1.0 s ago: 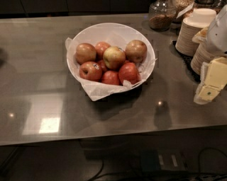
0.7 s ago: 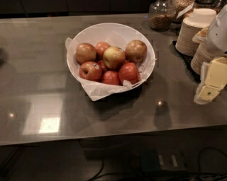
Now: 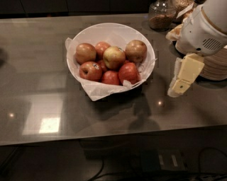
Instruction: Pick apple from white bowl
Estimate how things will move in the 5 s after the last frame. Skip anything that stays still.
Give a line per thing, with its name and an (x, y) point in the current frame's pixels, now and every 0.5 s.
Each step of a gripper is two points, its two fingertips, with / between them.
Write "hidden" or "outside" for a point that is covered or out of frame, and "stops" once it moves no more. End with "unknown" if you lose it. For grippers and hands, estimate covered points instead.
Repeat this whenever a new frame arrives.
robot gripper: (172, 95)/(166, 37) (156, 89)/(149, 33) (150, 84)/(144, 30) (140, 79)/(136, 28) (131, 76)/(129, 31) (127, 71)/(126, 34) (124, 68)/(124, 36) (119, 66)/(119, 40) (115, 68)/(113, 43) (110, 69)/(109, 46) (109, 70)/(109, 48)

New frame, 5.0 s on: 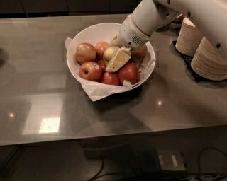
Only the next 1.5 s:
yellow-green apple: (114, 58) (115, 56) (116, 54) (118, 43)
robot gripper: (109, 70)/(109, 48) (109, 69)/(109, 47) (110, 67)/(110, 45) (113, 56)/(110, 35)

